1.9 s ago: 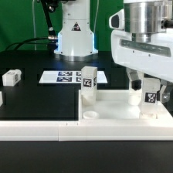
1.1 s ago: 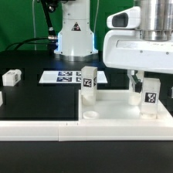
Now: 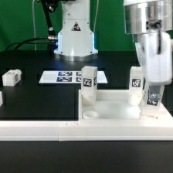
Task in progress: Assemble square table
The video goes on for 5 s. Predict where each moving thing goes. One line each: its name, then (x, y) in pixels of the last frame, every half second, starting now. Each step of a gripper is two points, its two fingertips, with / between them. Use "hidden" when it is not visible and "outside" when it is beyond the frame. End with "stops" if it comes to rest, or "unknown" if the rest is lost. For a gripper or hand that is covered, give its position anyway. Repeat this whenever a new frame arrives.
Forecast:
white table leg: (152, 98) (150, 98) (151, 98) (150, 98) (150, 98) (149, 98) (149, 99) (149, 99) (148, 98) (146, 98) (149, 98)
gripper: (152, 94)/(154, 98) (152, 93)/(162, 99) (146, 94)/(168, 99) (141, 98)/(171, 101) (141, 99)/(153, 102) (141, 97)/(140, 102) (142, 97)/(146, 102) (134, 98)/(160, 103) (130, 99)/(159, 100) (137, 98)/(151, 101) (144, 95)/(148, 101)

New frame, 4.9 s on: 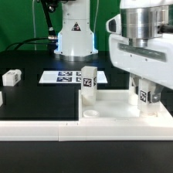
white table leg: (149, 97) (149, 99) (149, 100) (149, 100) (149, 100) (148, 100) (145, 101) stops
white square tabletop: (119, 108) (119, 109) (119, 109) (119, 109) (119, 109) (118, 108) (115, 109) stops
white table leg: (89, 82) (89, 82) (89, 82) (89, 82) (89, 82) (88, 82) (86, 82) stops
white table leg: (136, 82) (136, 83) (136, 83) (136, 83) (136, 83) (135, 83) (133, 83) stops
gripper: (142, 95)/(150, 100) (146, 97)/(146, 102) (142, 95)/(166, 102) (138, 96)/(171, 100) (144, 97)/(157, 100) (144, 96)/(151, 101) (146, 96)/(144, 102) (149, 94)/(142, 104) (153, 91)/(156, 103) (145, 94)/(162, 102) (134, 99)/(160, 104)

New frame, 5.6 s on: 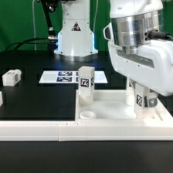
white table leg: (145, 101) (141, 100) (139, 100) stops
white square tabletop: (116, 109) (113, 104) (111, 104) (110, 106) stops
white table leg: (86, 83) (88, 76) (89, 76) (88, 80) stops
white table leg: (134, 83) (135, 79) (136, 79) (135, 82) stops
gripper: (142, 100)/(150, 104) (145, 99)/(144, 105) (142, 99)/(138, 104) (143, 97)/(135, 107) (144, 96)/(134, 110) (143, 96)/(134, 110) (116, 73)/(120, 80) (102, 77)/(118, 82) (42, 60)/(66, 59) (46, 61)/(73, 60) (9, 62)/(36, 62)

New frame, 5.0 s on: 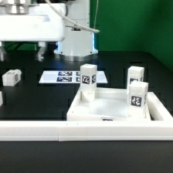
white table leg: (12, 77) (12, 77) (12, 77) (12, 77) (12, 77) (11, 77) (8, 77) (8, 77) (9, 64) (10, 57) (16, 56)
gripper: (9, 62)/(36, 62) outside/(24, 62) outside/(18, 73) outside/(16, 71) outside/(13, 77) outside/(13, 77) outside/(9, 76) outside/(9, 76) (2, 55)/(12, 56) outside/(9, 58) outside/(8, 48)

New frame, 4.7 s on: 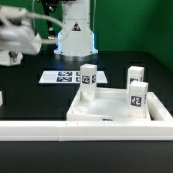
white table leg: (10, 57) (20, 56) (30, 54) (39, 57) (89, 67) (88, 73) (87, 79) (87, 86) (86, 89) (84, 88) (82, 88)
gripper: (1, 51)/(13, 53) outside/(7, 49) (23, 40)/(37, 43) (34, 38)/(48, 40) (84, 50)/(98, 50) (88, 55)/(102, 56) (87, 69)/(101, 71) (83, 70)/(97, 72) (82, 73)/(96, 75) (83, 72)/(97, 74) (77, 72)/(91, 75)

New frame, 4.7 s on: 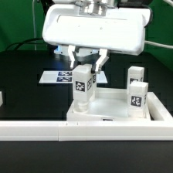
white table leg: (82, 86) (82, 90) (82, 93) (83, 94) stops
white table leg: (88, 80) (86, 80) (84, 80) stops
white table leg: (135, 82) (133, 81) (131, 81) stops
gripper: (79, 70)/(93, 72) (78, 76)/(92, 78) (80, 79)/(94, 81) (78, 79)/(92, 81) (69, 77)/(100, 82) (69, 77)/(100, 82) (60, 68)/(89, 69) (69, 71)/(99, 71) (68, 77)/(97, 79) (70, 87)/(99, 90) (78, 88)/(90, 91)

